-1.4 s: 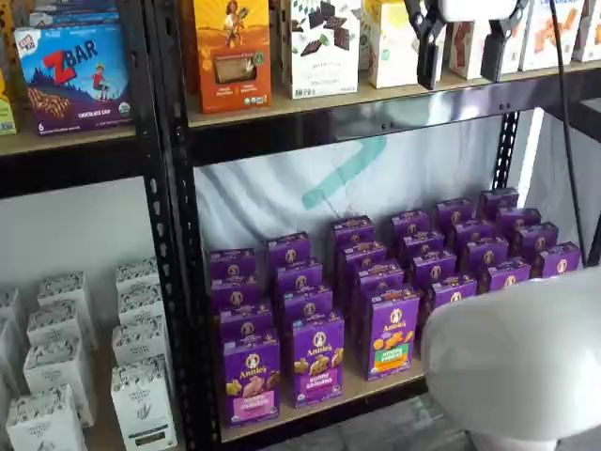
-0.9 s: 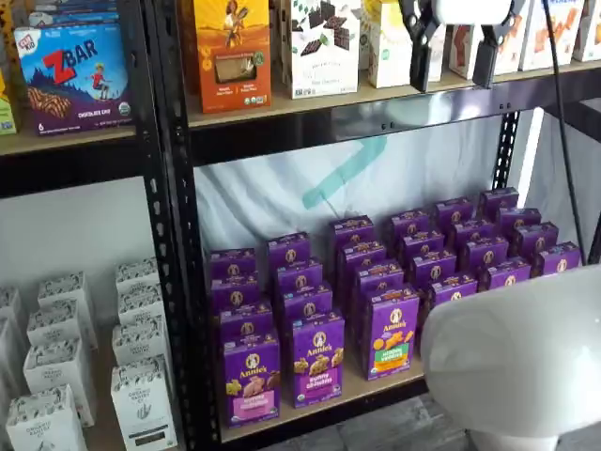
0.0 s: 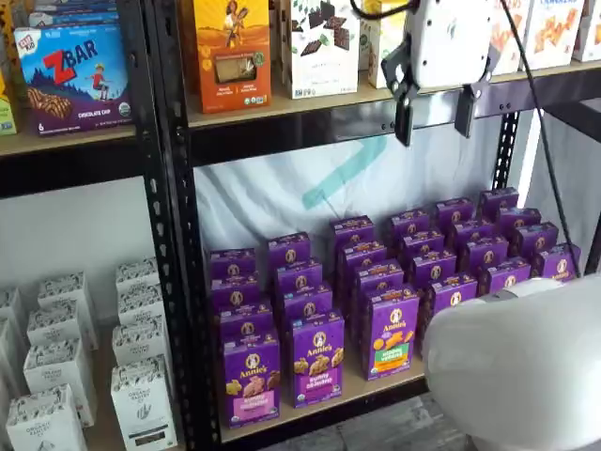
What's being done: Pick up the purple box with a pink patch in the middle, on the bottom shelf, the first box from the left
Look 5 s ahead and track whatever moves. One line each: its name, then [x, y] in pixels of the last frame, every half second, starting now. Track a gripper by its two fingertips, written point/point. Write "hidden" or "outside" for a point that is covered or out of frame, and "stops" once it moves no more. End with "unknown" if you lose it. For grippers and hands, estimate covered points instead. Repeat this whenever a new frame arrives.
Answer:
white gripper with black fingers: [405, 146]/[465, 137] [384, 201]/[439, 192] [366, 248]/[417, 240] [353, 288]/[402, 280] [346, 326]/[394, 316] [337, 357]/[383, 346] [320, 364]/[366, 353] [302, 368]/[348, 357] [289, 364]/[333, 353] [283, 356]/[326, 346] [278, 347]/[319, 338]

